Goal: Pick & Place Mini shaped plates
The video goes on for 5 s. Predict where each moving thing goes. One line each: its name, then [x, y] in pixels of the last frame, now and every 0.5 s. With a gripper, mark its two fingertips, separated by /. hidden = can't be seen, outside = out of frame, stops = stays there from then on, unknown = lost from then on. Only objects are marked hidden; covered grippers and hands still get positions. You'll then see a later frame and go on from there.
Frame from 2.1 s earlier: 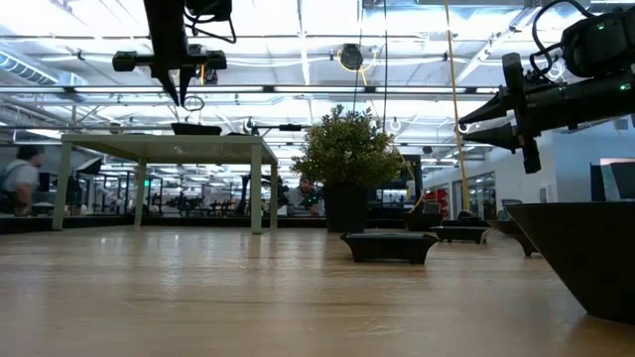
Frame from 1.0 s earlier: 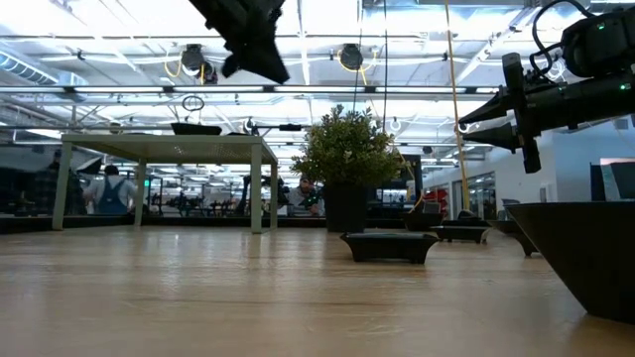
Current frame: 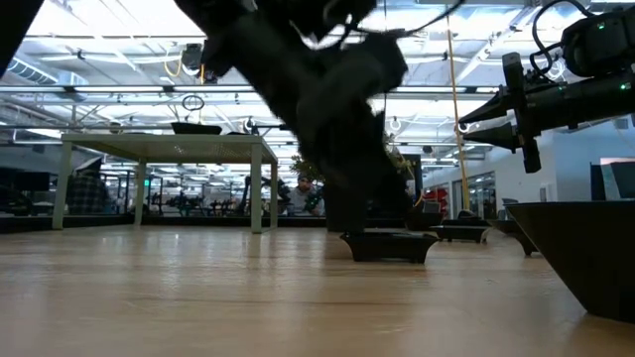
black footed rectangular dish: [389, 247] [386, 245] [390, 186] [337, 80] [267, 107] [255, 116] [242, 126] [238, 135] stops
robot's left gripper: [402, 205]/[407, 204] [377, 241]/[381, 243] [397, 141]/[397, 140] [317, 71]/[318, 71] [263, 102]/[264, 102] [247, 117]/[248, 117] [243, 119]/[244, 119] [251, 105]/[256, 101] [266, 62]/[272, 56] [272, 34]/[278, 27] [272, 36]/[278, 30]
robot's right gripper: [458, 107]/[462, 119] [458, 107]/[462, 119] [458, 108]/[462, 119] [458, 107]/[462, 119] [458, 107]/[462, 119] [458, 107]/[462, 119] [458, 107]/[462, 119] [458, 107]/[462, 119] [458, 108]/[462, 120] [474, 95]/[479, 106] [476, 66]/[481, 76]

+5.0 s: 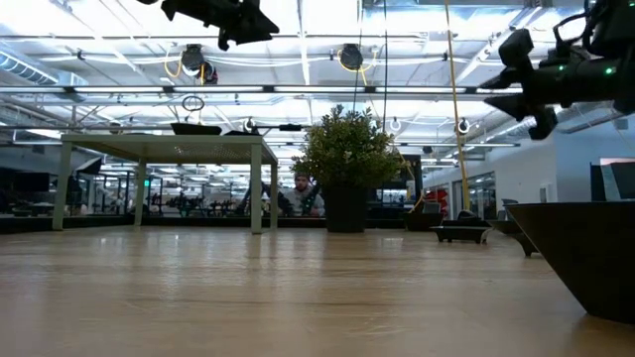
shallow black bowl: [516, 227] [516, 227] [516, 227] [516, 227] [516, 227] [516, 227] [519, 213] [481, 171] [378, 120] [308, 103] [286, 83]
robot's left gripper: [272, 35]/[278, 29] [272, 38]/[277, 31] [272, 38]/[277, 31] [271, 47]/[277, 39] [270, 49]/[276, 42] [270, 49]/[276, 42] [270, 51]/[276, 43] [269, 55]/[275, 48] [267, 50]/[273, 42] [252, 6]/outside outside
robot's right gripper: [476, 69]/[481, 79] [458, 64]/[466, 68] [493, 140]/[502, 139] [503, 185]/[515, 185] [483, 203]/[495, 199] [498, 216]/[504, 212] [506, 200]/[506, 200] [465, 134]/[465, 134] [360, 68]/[360, 68] [296, 85]/[296, 85] [281, 60]/[281, 60]

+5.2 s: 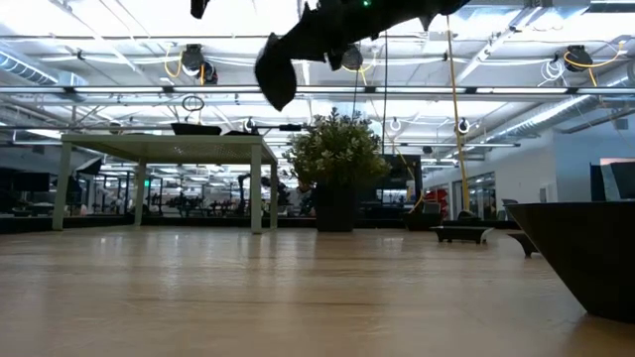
shallow black bowl: [276, 73] [239, 125] [242, 176] [243, 197] [242, 216] [237, 230] stops
robot's right gripper: [270, 51]/[270, 51] [231, 136]/[231, 136] [245, 166]/[245, 166] [251, 190]/[251, 190] [243, 165]/[249, 165] [372, 127]/[375, 133] [441, 196]/[447, 198] [445, 209]/[449, 209] [437, 185]/[441, 188] [459, 217]/[454, 215] [432, 213]/[431, 209]

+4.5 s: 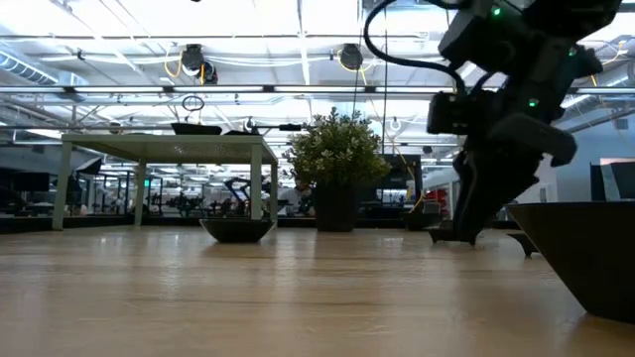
black footed rectangular dish: [454, 235] [449, 235] [444, 234] [399, 219] [337, 203] [313, 223] [303, 231] stops
black footed rectangular dish: [551, 244] [551, 244] [551, 244] [551, 244] [551, 244] [551, 244] [551, 244] [551, 244] [547, 244] [515, 242] [475, 240]
robot's right gripper: [459, 217]/[454, 215] [432, 213]/[431, 209] [436, 230]/[434, 223] [402, 203]/[402, 203] [321, 204]/[321, 204] [295, 184]/[299, 182] [412, 128]/[417, 136] [504, 161]/[515, 180] [531, 202]/[532, 216] [439, 182]/[438, 187] [456, 171]/[449, 179]

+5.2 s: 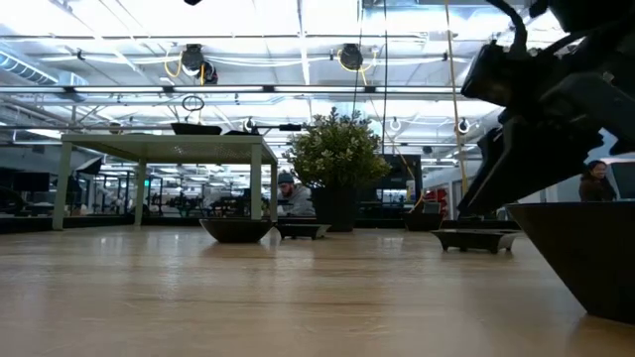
shallow black bowl: [237, 230] [237, 230] [237, 230] [237, 230] [199, 230] [192, 230] stops
black footed rectangular dish: [303, 231] [303, 231] [303, 231] [303, 231] [285, 231] stops
black footed rectangular dish: [475, 240] [472, 240] [442, 238] [349, 227] [286, 230] [271, 233] stops
shallow black bowl: hidden hidden hidden hidden hidden hidden hidden hidden hidden [528, 231] [487, 231]
robot's right gripper: [472, 195]/[464, 195] [466, 233]/[459, 228] [435, 232]/[434, 231] [347, 210]/[347, 210] [268, 213]/[268, 213] [271, 159]/[277, 166] [493, 115]/[488, 125] outside outside [438, 147]/[444, 158] [441, 155]/[437, 156]

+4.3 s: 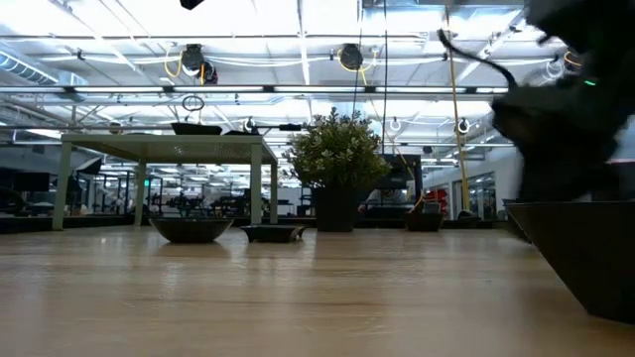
shallow black bowl: [192, 230] [192, 230] [192, 230] [192, 230] [192, 230] [192, 230] [157, 230] [144, 230] stops
black footed rectangular dish: [271, 233] [271, 233] [271, 233] [271, 233] [271, 233] [271, 233] [235, 234] [220, 234] stops
shallow black bowl: [544, 231] [503, 231] [463, 231] [423, 231] [422, 231] [355, 219] [308, 216] [296, 222] [301, 229] stops
robot's right gripper: [503, 195]/[513, 202] [452, 125]/[447, 132] [439, 190]/[432, 187] [444, 225]/[434, 216] [435, 230]/[434, 229] [364, 206]/[364, 206] [295, 216]/[295, 216] [306, 184]/[305, 184] [312, 140]/[313, 142] outside [416, 90]/[423, 92]

